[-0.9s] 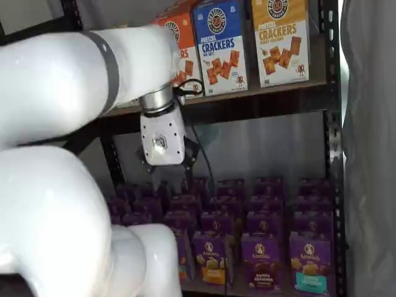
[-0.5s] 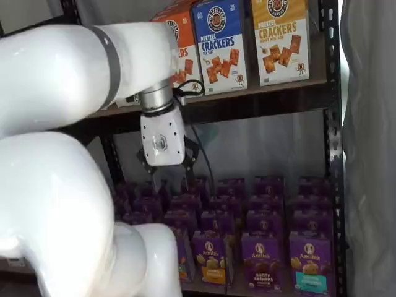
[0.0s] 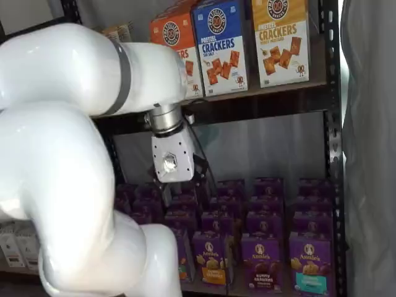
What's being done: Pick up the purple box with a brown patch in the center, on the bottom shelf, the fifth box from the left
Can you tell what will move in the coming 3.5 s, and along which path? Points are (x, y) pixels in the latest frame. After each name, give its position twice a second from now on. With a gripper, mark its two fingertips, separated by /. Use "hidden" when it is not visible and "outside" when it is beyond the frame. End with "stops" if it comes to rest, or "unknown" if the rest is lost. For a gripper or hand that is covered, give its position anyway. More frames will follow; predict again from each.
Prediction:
gripper: (170, 201)/(199, 199) (182, 217)/(210, 215) (197, 233)/(224, 231) (204, 246)/(230, 245) (207, 253)/(232, 254) (214, 253)/(238, 252) (222, 248)/(246, 248) (230, 242)/(253, 241)

